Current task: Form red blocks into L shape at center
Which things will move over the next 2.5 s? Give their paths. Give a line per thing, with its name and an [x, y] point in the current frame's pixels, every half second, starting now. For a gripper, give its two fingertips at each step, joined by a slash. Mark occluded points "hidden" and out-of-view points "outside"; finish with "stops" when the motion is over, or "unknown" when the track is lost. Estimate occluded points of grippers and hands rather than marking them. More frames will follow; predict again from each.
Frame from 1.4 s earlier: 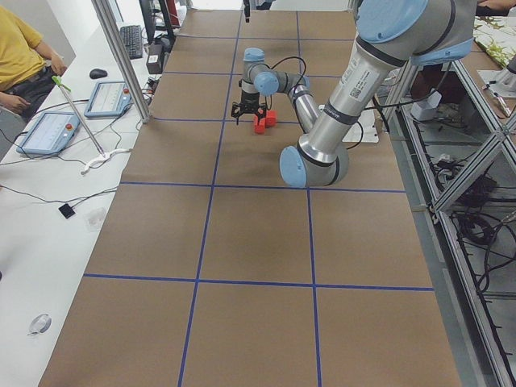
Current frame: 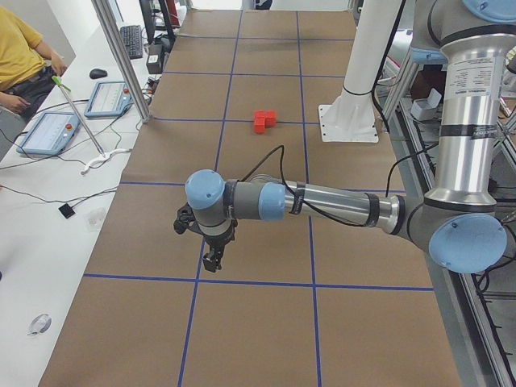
robot's left gripper: [217, 266]/[230, 240] [226, 277]/[235, 248] [228, 275]/[235, 246] [224, 274]/[233, 245] stops

